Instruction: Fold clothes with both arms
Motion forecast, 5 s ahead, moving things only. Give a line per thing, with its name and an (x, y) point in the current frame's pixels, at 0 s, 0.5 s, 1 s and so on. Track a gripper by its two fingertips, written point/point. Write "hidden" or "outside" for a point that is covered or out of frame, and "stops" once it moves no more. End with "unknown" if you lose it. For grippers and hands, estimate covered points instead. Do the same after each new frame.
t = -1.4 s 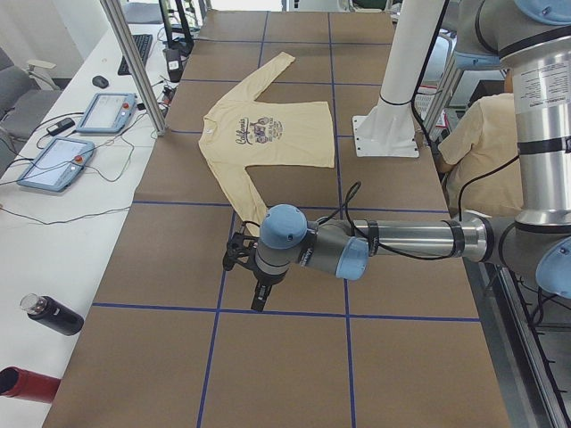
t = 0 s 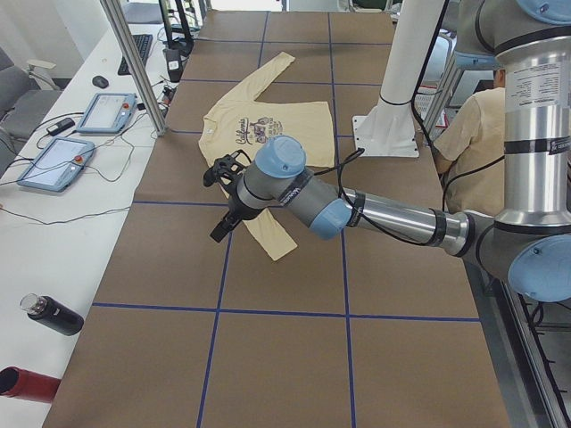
robot's left gripper: (217, 237)/(239, 215) (205, 220)/(229, 200) (206, 223)/(230, 203) (207, 229)/(230, 208) stops
robot's right gripper: (277, 1)/outside outside (278, 21)/(276, 14) (285, 40)/(283, 33) (284, 49)/(283, 43) (282, 55)/(281, 50) stops

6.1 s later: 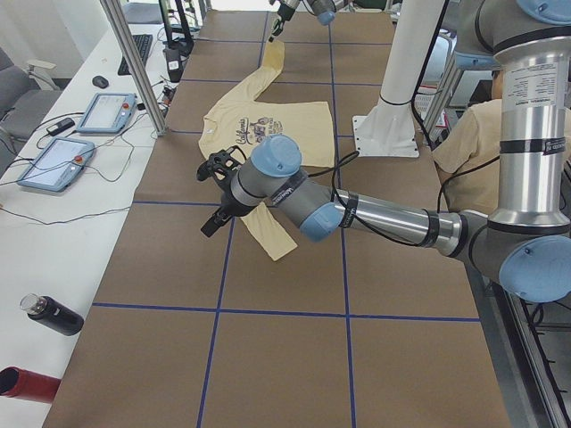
robot's left gripper: (207, 232)/(230, 211) (207, 232)/(230, 210) (208, 234)/(231, 212) (208, 239)/(231, 216) (208, 240)/(230, 218) (208, 240)/(230, 218) (212, 238)/(235, 217) (235, 232)/(254, 211) (254, 243)/(267, 221) (262, 255)/(272, 233) (260, 255)/(264, 239)
robot's right gripper: (267, 40)/(267, 40) (243, 48)/(243, 48) (231, 74)/(231, 74) (221, 114)/(221, 114) (225, 133)/(226, 132) (223, 138)/(228, 128) (221, 112)/(228, 98) (231, 78)/(233, 65) (257, 41)/(254, 30) (278, 23)/(273, 14) (284, 18)/(278, 10)

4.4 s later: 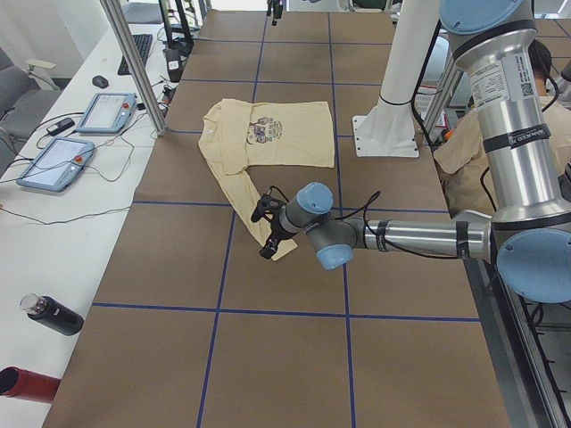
robot's left gripper: (262, 252)/(272, 230) (260, 257)/(265, 238) (262, 252)/(265, 240) (267, 258)/(269, 248) (272, 261)/(274, 251) (274, 262)/(276, 252) (274, 262)/(275, 255) (274, 253)/(274, 253) (278, 227)/(278, 227) (263, 173)/(263, 173) (251, 123)/(251, 123)
robot's right gripper: (272, 27)/(267, 18) (283, 19)/(278, 10) stops

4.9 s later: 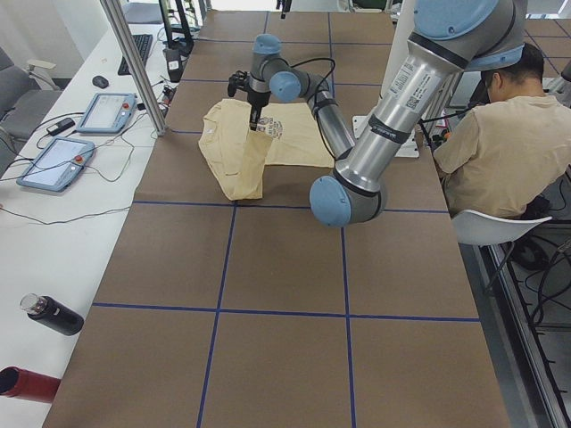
robot's left gripper: (253, 131)/(253, 131) (235, 86)/(235, 86) (232, 76)/(232, 76) (243, 75)/(241, 71) (248, 72)/(245, 58) (253, 97)/(255, 82) (270, 131)/(276, 114) (286, 154)/(291, 136) (321, 162)/(321, 145) (335, 165)/(333, 152) (334, 166)/(333, 155)
robot's right gripper: (282, 19)/(277, 10) (282, 19)/(277, 10) (282, 19)/(277, 10) (282, 19)/(277, 11) (281, 19)/(276, 11) (279, 25)/(275, 18) (285, 48)/(284, 41) (304, 64)/(303, 54) (313, 73)/(312, 63) stops

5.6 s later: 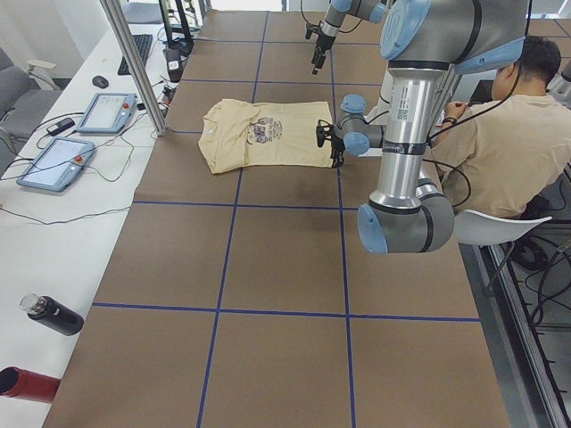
robot's left gripper: (333, 168)/(332, 159) (333, 169)/(332, 161) (332, 168)/(331, 160) (331, 167)/(330, 161) (327, 162)/(327, 162) (326, 160)/(326, 159) (326, 159)/(326, 159) (326, 159)/(326, 158) (326, 158)/(326, 158) (326, 158)/(326, 158) (327, 154)/(327, 153)
robot's right gripper: (314, 74)/(313, 64) (314, 74)/(313, 65) (313, 75)/(312, 65) (313, 75)/(312, 65) (314, 77)/(313, 67) (318, 94)/(318, 84) (326, 103)/(326, 97) (325, 105)/(325, 100) (326, 106)/(325, 101) (325, 105)/(325, 104) (323, 100)/(323, 100)

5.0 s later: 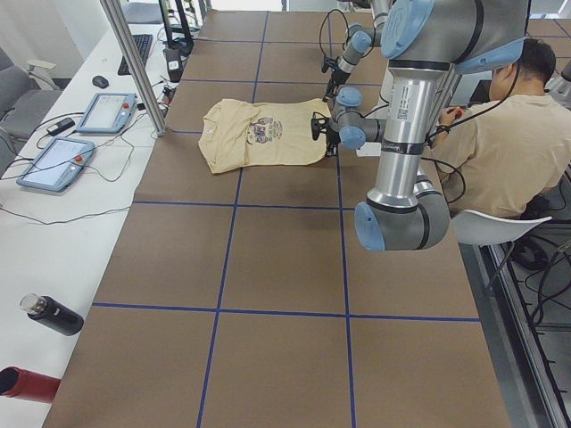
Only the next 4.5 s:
yellow long-sleeve shirt: (263, 134) (283, 132) (301, 132) (295, 137) (288, 138) (284, 139) stops
robot's left gripper: (327, 153)/(327, 152) (345, 129)/(345, 129) (370, 116)/(370, 115) (331, 133)/(331, 132) (302, 135)/(301, 135) (286, 136)/(286, 136) (271, 145)/(270, 145) (263, 159)/(263, 159) (263, 157)/(263, 146) (288, 160)/(290, 143)
robot's right gripper: (323, 99)/(323, 99) (339, 83)/(339, 83) (355, 73)/(355, 73) (327, 86)/(327, 86) (298, 82)/(298, 82) (280, 84)/(280, 84) (270, 91)/(270, 91) (268, 97)/(268, 97) (266, 97)/(268, 90) (268, 90)/(271, 79)

